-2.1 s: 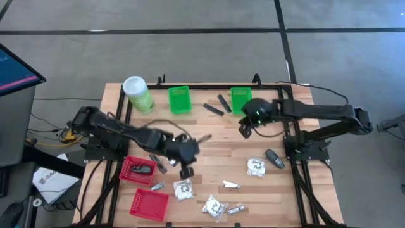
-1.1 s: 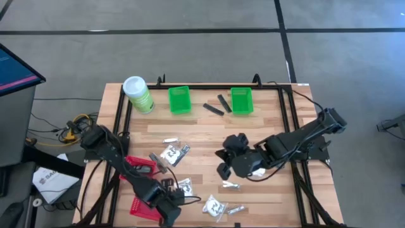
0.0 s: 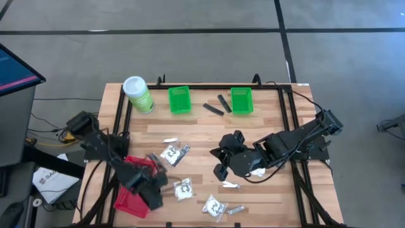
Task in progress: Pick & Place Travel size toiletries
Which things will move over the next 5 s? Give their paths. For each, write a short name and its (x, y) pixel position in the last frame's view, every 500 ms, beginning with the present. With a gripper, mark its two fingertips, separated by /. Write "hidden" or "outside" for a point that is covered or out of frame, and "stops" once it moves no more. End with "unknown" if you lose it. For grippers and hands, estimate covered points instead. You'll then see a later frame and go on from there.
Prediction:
robot's left gripper: (159, 190)/(159, 190) (154, 173)/(154, 173) (144, 164)/(144, 164) (129, 167)/(129, 167) (129, 180)/(129, 180) (144, 189)/(144, 189) (154, 211)/(154, 211) (152, 201)/(152, 201) (161, 185)/(161, 185) (157, 172)/(157, 172) (153, 166)/(153, 166)

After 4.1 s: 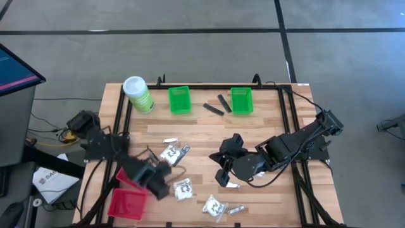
black comb in clear wrapper: (180, 156) (180, 156) (180, 156) (180, 156) (180, 156) (180, 156) (180, 156) (180, 156) (186, 158) (197, 160) (199, 160)
robot's left gripper: (161, 180)/(161, 180) (155, 172)/(155, 172) (154, 166)/(154, 166) (173, 157)/(173, 157) (184, 148)/(184, 148) (188, 151)/(188, 151) (198, 150)/(198, 150) (187, 147)/(187, 147) (191, 152)/(191, 152) (204, 155)/(204, 155) (206, 159)/(206, 159)
robot's right gripper: (210, 157)/(210, 157) (211, 157)/(211, 157) (211, 156)/(211, 156) (213, 157)/(213, 157) (213, 160)/(213, 160) (225, 146)/(225, 146) (229, 147)/(229, 147) (228, 138)/(228, 138) (229, 137)/(229, 137) (230, 137)/(230, 137) (228, 144)/(228, 144)

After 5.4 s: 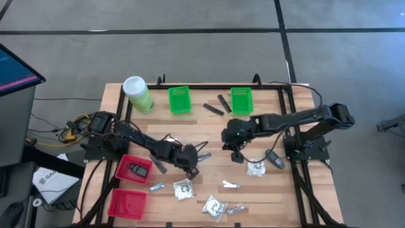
black comb in clear wrapper: (199, 158) (203, 156) (206, 153) (207, 152) (206, 153) stops
robot's left gripper: (192, 165)/(192, 165) (193, 160)/(193, 160) (197, 157)/(197, 157) (199, 151)/(199, 151) (194, 156)/(194, 156) (196, 149)/(196, 149) (197, 152)/(197, 152) (197, 151)/(197, 151) (197, 153)/(197, 153) (195, 153)/(195, 153) (193, 152)/(193, 152)
robot's right gripper: (222, 149)/(222, 149) (218, 154)/(218, 154) (217, 154)/(217, 154) (215, 160)/(215, 160) (221, 154)/(221, 154) (213, 161)/(213, 157) (215, 167)/(214, 160) (219, 157)/(219, 148) (218, 150)/(218, 141) (216, 151)/(217, 143) (214, 157)/(211, 150)

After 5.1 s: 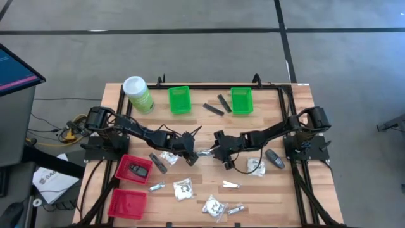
black comb in clear wrapper: (204, 153) (202, 155) (202, 156) (202, 156) (202, 156) (202, 156) (202, 156) (202, 156) (204, 149) (202, 123) (195, 107)
robot's left gripper: (193, 153)/(193, 153) (188, 155)/(188, 155) (189, 153)/(189, 153) (192, 152)/(192, 152) (192, 153)/(192, 153) (192, 155)/(192, 155) (192, 155)/(192, 155) (192, 156)/(192, 156) (195, 145)/(195, 145) (191, 124)/(191, 124) (191, 124)/(191, 124)
robot's right gripper: (213, 157)/(210, 149) (213, 158)/(210, 148) (213, 158)/(209, 149) (212, 161)/(208, 152) (211, 163)/(207, 153) (212, 163)/(207, 153) (207, 161)/(204, 152) (207, 153)/(207, 153) (210, 149)/(210, 149) (211, 123)/(211, 123) (202, 113)/(202, 113)

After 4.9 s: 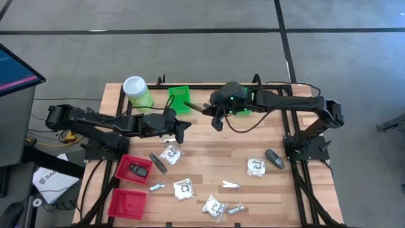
black comb in clear wrapper: (196, 108) (190, 103) (189, 96) (190, 91) (190, 88) (191, 88) (191, 88) (192, 88) (192, 93) (189, 104) (175, 129)
robot's left gripper: (191, 124)/(191, 124) (195, 118)/(195, 118) (190, 105)/(190, 106) (184, 90)/(184, 93) (183, 84)/(183, 87) (188, 83)/(187, 85) (189, 83)/(188, 85) (189, 85)/(189, 85) (191, 90)/(191, 90) (186, 100)/(186, 100) (173, 124)/(173, 124)
robot's right gripper: (203, 113)/(203, 113) (195, 111)/(195, 111) (195, 104)/(195, 104) (193, 99)/(193, 99) (193, 97)/(193, 97) (194, 97)/(194, 97) (194, 96)/(194, 96) (195, 94)/(195, 94) (195, 95)/(195, 93) (199, 96)/(199, 92) (200, 108)/(199, 102)

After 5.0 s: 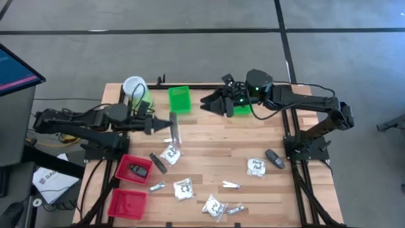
black comb in clear wrapper: (175, 129) (158, 162) hidden hidden hidden hidden (131, 203) stops
robot's left gripper: (173, 124)/(173, 124) (159, 159)/(159, 159) (139, 190)/(139, 190) (129, 199)/(129, 199) (129, 201)/(128, 201) (128, 201)/(128, 202) (128, 201)/(128, 202) (138, 192)/(138, 192) (166, 167)/(166, 167) (184, 162)/(185, 162) (195, 158)/(195, 158)
robot's right gripper: (200, 108)/(199, 102) (200, 124)/(198, 117) (198, 121)/(197, 115) (193, 121)/(193, 115) (193, 123)/(193, 117) (193, 125)/(193, 119) (193, 125)/(193, 119) (195, 130)/(193, 124) (208, 128)/(213, 124) (223, 101)/(223, 101) (224, 99)/(224, 99)

